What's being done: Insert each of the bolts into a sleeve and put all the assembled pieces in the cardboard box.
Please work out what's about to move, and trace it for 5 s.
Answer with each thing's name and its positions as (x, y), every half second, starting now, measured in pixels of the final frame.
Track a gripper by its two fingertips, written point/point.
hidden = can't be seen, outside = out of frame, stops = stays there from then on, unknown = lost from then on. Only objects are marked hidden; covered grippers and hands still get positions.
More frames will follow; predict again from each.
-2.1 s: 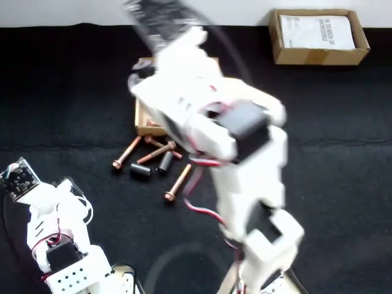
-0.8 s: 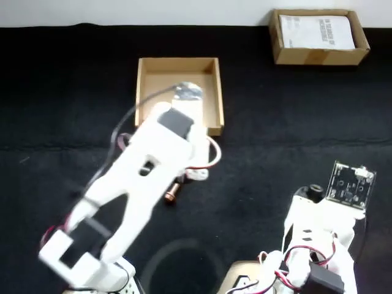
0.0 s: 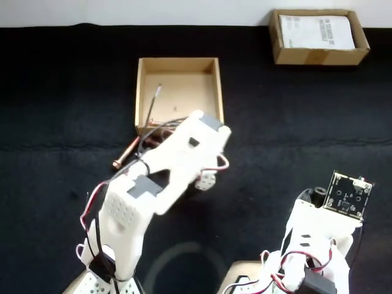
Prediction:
black sleeve: (318, 195) (317, 195) (311, 191) (303, 185) (292, 181) (290, 181) (290, 181) (290, 181) (289, 181) (285, 178) (250, 165)
copper bolt: hidden (161, 164) (161, 164) (161, 164) (161, 164) (160, 164) (160, 164) (157, 169) (153, 177) (146, 169) (141, 157)
left gripper: (175, 189)/(190, 193) (142, 153)/(156, 156) (151, 147)/(167, 149) (151, 155)/(168, 158) (139, 162)/(157, 165) (135, 165)/(152, 170) (134, 165)/(149, 170) (136, 166)/(149, 168) (139, 166)/(148, 166) (136, 154)/(145, 154) (133, 139)/(145, 139)
right gripper: (309, 190)/(326, 195) (308, 191)/(325, 195) (303, 186)/(320, 190) (296, 181)/(312, 183) (284, 178)/(300, 178) (282, 177)/(298, 177) (282, 177)/(298, 177) (282, 177)/(298, 177) (281, 178)/(297, 178) (276, 174)/(293, 175) (239, 163)/(258, 162)

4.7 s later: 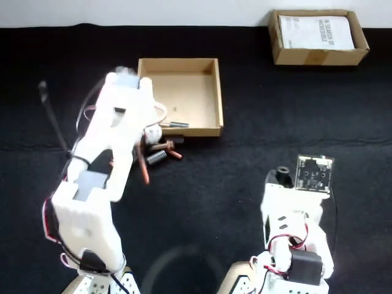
black sleeve: (283, 175) (228, 159) (209, 172) (209, 172) (210, 172) (213, 172) (216, 172) (215, 171) (215, 168) (215, 165) (216, 151)
copper bolt: (141, 162) (140, 153) (165, 145) (193, 135) (204, 136) (205, 143) (209, 147) (209, 150) (211, 153) (213, 155) (216, 147)
left gripper: (133, 146)/(143, 146) (134, 134)/(146, 134) (157, 145)/(171, 146) (183, 128)/(197, 130) (193, 126)/(208, 128) (192, 134)/(208, 135) (197, 137)/(213, 139) (196, 141)/(211, 143) (185, 157)/(209, 166) (173, 174)/(207, 189) (145, 181)/(189, 198)
right gripper: (273, 171)/(290, 173) (217, 157)/(236, 154) (199, 171)/(216, 167) (199, 171)/(216, 167) (201, 171)/(218, 166) (203, 171)/(220, 166) (206, 170)/(222, 165) (206, 170)/(221, 164) (206, 165)/(222, 160) (205, 161)/(222, 155) (206, 147)/(224, 141)

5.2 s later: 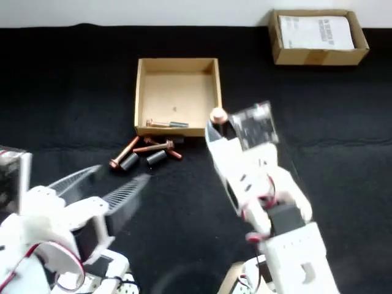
black sleeve: (220, 126) hidden hidden hidden hidden (184, 119) (184, 119) (184, 119) (184, 117) stops
copper bolt: (219, 121) hidden hidden hidden hidden (189, 120) stops
black sleeve: (156, 158) (156, 158) (156, 158) (156, 158) (156, 158) hidden hidden hidden hidden hidden (175, 77)
left gripper: (102, 167)/(149, 176) (67, 173)/(90, 177) (51, 183)/(61, 182) (58, 195)/(66, 191) (60, 198)/(68, 195) (56, 198)/(64, 195) (54, 199)/(63, 196) (54, 199)/(62, 196) (51, 201)/(59, 198) (55, 201)/(64, 198) (61, 200)/(69, 197)
right gripper: (209, 123)/(227, 117) (194, 110)/(209, 104) (184, 107)/(196, 101) (176, 108)/(190, 100) (151, 126)/(167, 117) (132, 160)/(143, 148) (144, 166)/(147, 149) (155, 167)/(151, 151) (156, 161)/(151, 149) (163, 123)/(165, 112) (175, 87)/(185, 77)

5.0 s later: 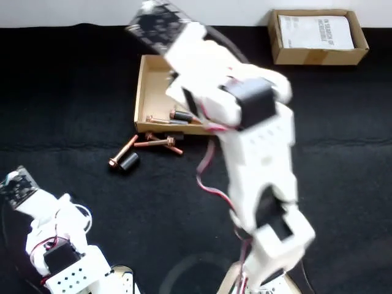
black sleeve: (175, 77) hidden (338, 172) hidden hidden (359, 181) (359, 181) (359, 181) (359, 181) hidden hidden
copper bolt: (155, 143) (155, 143) (155, 143) (155, 143) (155, 143) (155, 143) (154, 149) (154, 162) stops
left gripper: (60, 200)/(69, 197) (71, 193)/(80, 191) (96, 173)/(110, 174) (119, 154)/(134, 160) (142, 136)/(156, 147) (147, 135)/(158, 148) (147, 136)/(154, 151) (142, 134)/(153, 149) (144, 152)/(154, 168) (151, 147)/(159, 162) (148, 150)/(154, 166)
right gripper: (170, 83)/(180, 72) (245, 150)/(260, 141) (314, 168)/(330, 167) (340, 174)/(356, 178) (355, 180)/(370, 187) (354, 177)/(369, 184) (354, 177)/(369, 184) (354, 177)/(369, 184) (354, 177)/(368, 184) (350, 175)/(365, 183) (345, 174)/(360, 181)

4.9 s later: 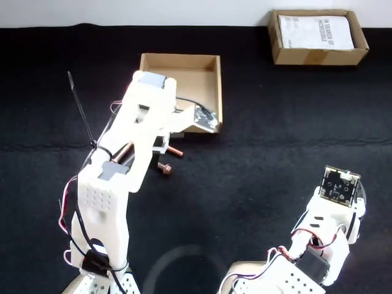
black sleeve: hidden hidden hidden hidden hidden hidden (339, 168) (313, 159) (241, 163) (214, 173) (209, 168)
copper bolt: (154, 162) (154, 162) (154, 162) (154, 162) (154, 162) (155, 160) (154, 154) (157, 125) (168, 127) (178, 136) (199, 129)
left gripper: (147, 149)/(154, 165) (151, 152)/(156, 168) (156, 153)/(157, 169) (154, 154)/(154, 170) (155, 156)/(153, 170) (159, 156)/(157, 167) (163, 150)/(162, 159) (161, 121)/(162, 130) (163, 123)/(172, 129) (173, 133)/(185, 137) (192, 121)/(206, 125)
right gripper: (345, 174)/(360, 181) (343, 173)/(358, 180) (343, 173)/(358, 180) (343, 173)/(358, 180) (343, 173)/(358, 180) (342, 173)/(358, 179) (336, 167)/(352, 172) (303, 153)/(320, 157) (231, 160)/(248, 158) (203, 171)/(221, 167) (199, 168)/(215, 161)

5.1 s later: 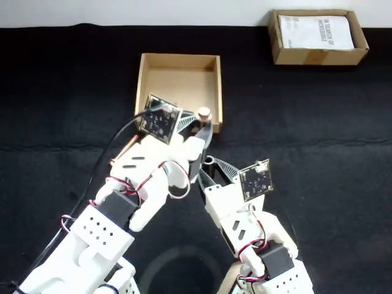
copper bolt: (203, 127) (205, 127) (207, 130) (206, 133) (205, 138) (204, 148) (207, 156) (210, 156) hidden hidden hidden
left gripper: (197, 117)/(211, 121) (198, 117)/(213, 121) (199, 121)/(215, 125) (199, 125)/(214, 128) (197, 130)/(213, 133) (196, 140)/(211, 144) (180, 157)/(202, 167) (136, 171)/(162, 185) (84, 176)/(103, 183) (41, 183)/(55, 182) (33, 194)/(46, 191)
right gripper: (199, 167)/(215, 159) (201, 166)/(216, 157) (203, 164)/(217, 155) (201, 165)/(215, 155) (199, 167)/(213, 157) (198, 168)/(212, 159) (199, 164)/(215, 156) (196, 148)/(214, 142) (187, 125)/(202, 119) (178, 108)/(191, 100) (173, 111)/(186, 104)

